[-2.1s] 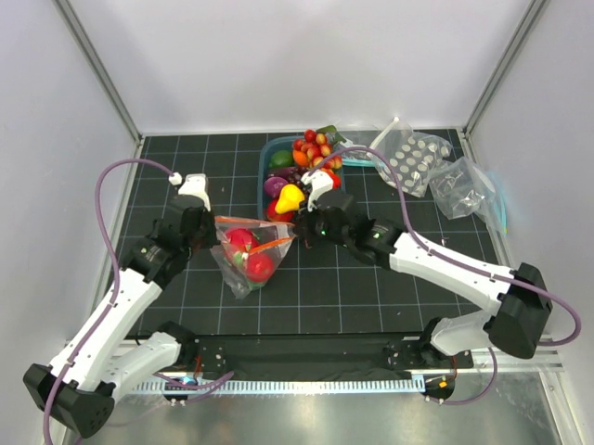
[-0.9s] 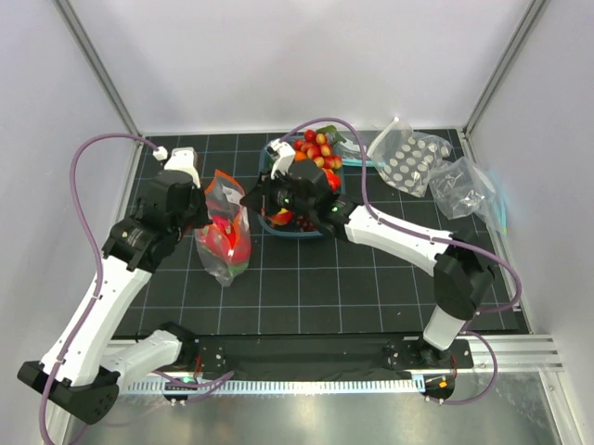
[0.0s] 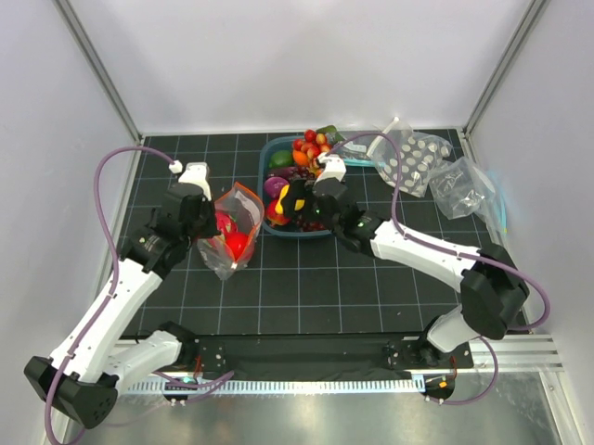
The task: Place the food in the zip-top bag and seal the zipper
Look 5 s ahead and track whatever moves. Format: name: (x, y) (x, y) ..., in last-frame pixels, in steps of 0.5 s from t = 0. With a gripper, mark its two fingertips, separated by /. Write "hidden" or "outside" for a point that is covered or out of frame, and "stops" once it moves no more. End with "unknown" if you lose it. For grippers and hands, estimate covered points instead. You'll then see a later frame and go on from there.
yellow pear: (290, 198) (289, 199) (289, 201) (289, 201) (290, 201) (294, 199) (293, 216) (291, 222) (291, 222) (294, 220) (278, 215)
robot's right gripper: (284, 201)/(314, 201) (289, 172)/(316, 188) (287, 183)/(313, 199) (280, 195)/(306, 209) (283, 193)/(304, 204) (290, 195)/(307, 202) (288, 191)/(316, 199) (285, 203)/(313, 208) (287, 217)/(307, 219) (298, 210)/(319, 212) (272, 220)/(293, 212)

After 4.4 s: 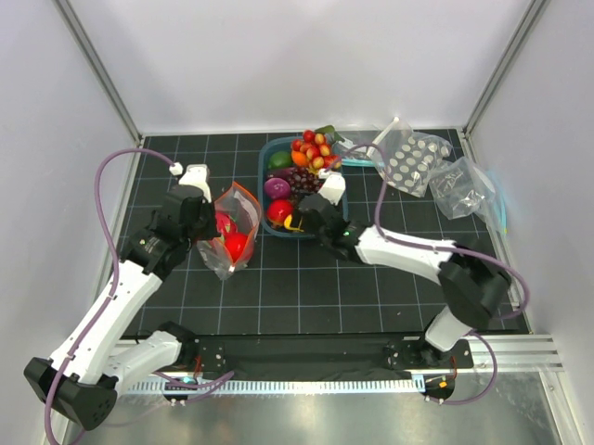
yellow pear: (296, 221) (281, 215) (256, 216) (241, 212) (236, 228) stops
robot's right gripper: (295, 212)/(316, 215) (277, 217)/(298, 210) (247, 221)/(269, 208) (234, 219)/(255, 206) (234, 222)/(265, 206) (291, 191)/(319, 192) (305, 199)/(335, 201) (304, 212)/(333, 214) (309, 214)/(338, 218) (315, 213)/(345, 219) (311, 218)/(341, 223)

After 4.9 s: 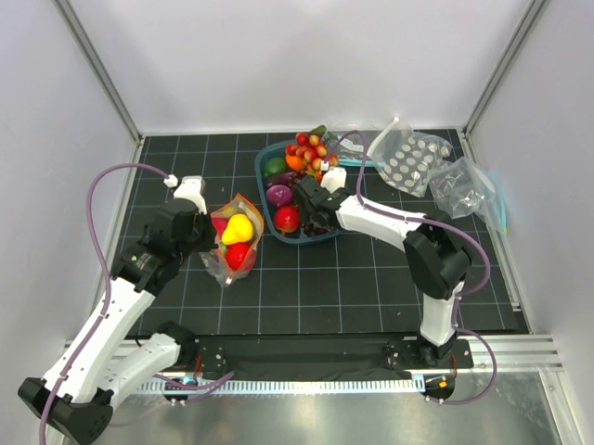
bunch of dark red grapes: (322, 214) (323, 216) (320, 212) (311, 210) (294, 205) (276, 206) (250, 217) (236, 227) (230, 239) (238, 254) (244, 256)
robot's right gripper: (312, 217)/(342, 222) (324, 220)/(334, 222) (322, 210)/(330, 211) (313, 204)/(321, 205) (296, 200)/(303, 199) (278, 198)/(283, 195) (254, 208)/(257, 204) (235, 218)/(239, 214) (227, 233)/(233, 230) (234, 232)/(254, 221) (252, 241)/(269, 228)

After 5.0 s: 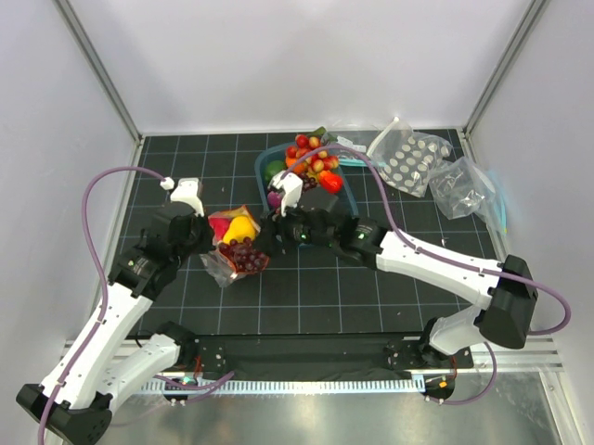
clear zip-top bag with orange zipper: (234, 246) (231, 247) (231, 246) (233, 245) (234, 244) (234, 244) (234, 244) (238, 244) (253, 259) (258, 249) (271, 258)
yellow pear: (239, 231) (239, 232) (239, 231) (239, 231) (239, 231) (239, 231) (239, 231) (243, 233) (259, 256) (262, 248) (281, 252)
bunch of dark red grapes: (244, 256) (240, 256) (234, 246) (236, 243) (238, 242) (242, 242) (242, 242) (247, 246) (247, 253) (255, 252) (257, 259)
robot's left gripper: (212, 230)/(212, 230) (212, 230)/(212, 230) (212, 230)/(212, 230) (211, 230)/(212, 230) (211, 230)/(212, 230) (211, 230)/(212, 230) (211, 230)/(212, 230) (213, 231)/(213, 231) (235, 239)/(235, 239) (237, 231)/(237, 231) (238, 251)/(239, 251)
robot's right gripper: (253, 244)/(270, 231) (261, 272)/(277, 252) (239, 254)/(244, 250) (218, 247)/(240, 231) (243, 231)/(267, 216) (270, 233)/(282, 229) (270, 236)/(278, 233) (273, 234)/(273, 234) (258, 243)/(258, 243) (274, 229)/(274, 229) (267, 220)/(267, 220)

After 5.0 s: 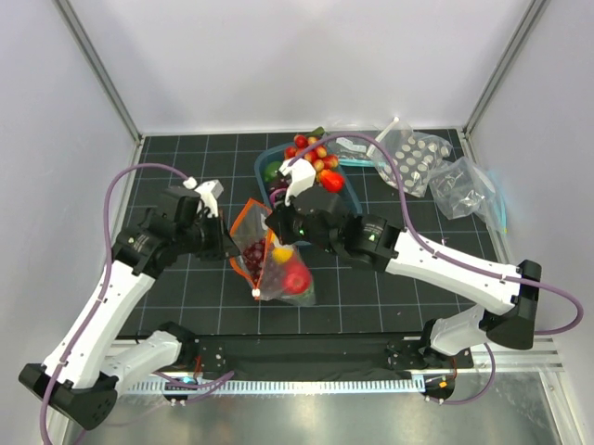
clear zip-top bag with orange zipper: (271, 259) (262, 250) (261, 249) (265, 250) (262, 249) (264, 252) (273, 258) (278, 261) (278, 261) (279, 261) (282, 254)
yellow pear: (281, 252) (275, 247) (274, 244) (278, 246) (277, 251) (277, 259) (286, 270) (292, 275) (292, 275) (293, 277) (289, 273)
bunch of dark red grapes: (257, 259) (255, 252) (253, 252) (256, 251) (255, 251) (258, 246) (268, 250) (272, 256) (274, 254) (274, 255) (274, 245)
robot's left gripper: (238, 251)/(239, 251) (238, 243)/(239, 242) (233, 228)/(253, 228) (221, 238)/(251, 243) (239, 237)/(242, 237) (263, 218)/(264, 218) (271, 223)/(271, 223) (271, 225)/(272, 225) (271, 226)/(272, 226) (270, 226)/(273, 227) (247, 216)/(272, 229)
robot's right gripper: (267, 220)/(267, 220) (270, 224)/(270, 224) (273, 217)/(273, 217) (283, 218)/(283, 218) (279, 220)/(279, 220) (271, 235)/(271, 235) (271, 231)/(279, 227) (278, 230)/(298, 221) (290, 223)/(310, 210) (294, 220)/(294, 220) (306, 210)/(306, 210)

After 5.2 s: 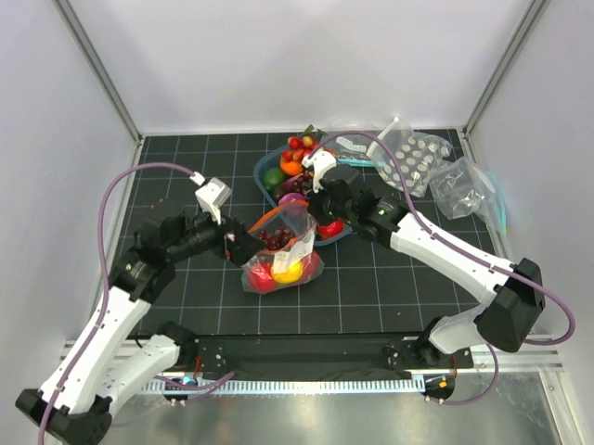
clear zip-top bag with orange zipper: (283, 251) (282, 251) (282, 251) (282, 250) (283, 251) (281, 253) (276, 256) (272, 259) stops
yellow pear: (288, 271) (288, 271) (288, 270) (288, 269) (288, 271) (285, 272) (281, 272) (277, 273) stops
bunch of dark red grapes: (275, 240) (273, 240) (273, 239) (274, 239) (273, 241) (270, 242) (268, 241) (264, 241) stops
robot's left gripper: (241, 224)/(265, 242) (218, 228)/(249, 240) (227, 236)/(255, 251) (231, 240)/(254, 254) (240, 245)/(243, 247) (235, 243)/(235, 243) stops
robot's right gripper: (310, 209)/(310, 209) (311, 210)/(311, 210) (314, 209)/(314, 209) (314, 209)/(314, 209) (312, 210)/(312, 210) (309, 216)/(317, 210) (271, 232)/(275, 216) (251, 253)/(250, 233) (238, 246)/(240, 230) (236, 242)/(238, 228) (231, 241)/(233, 230)

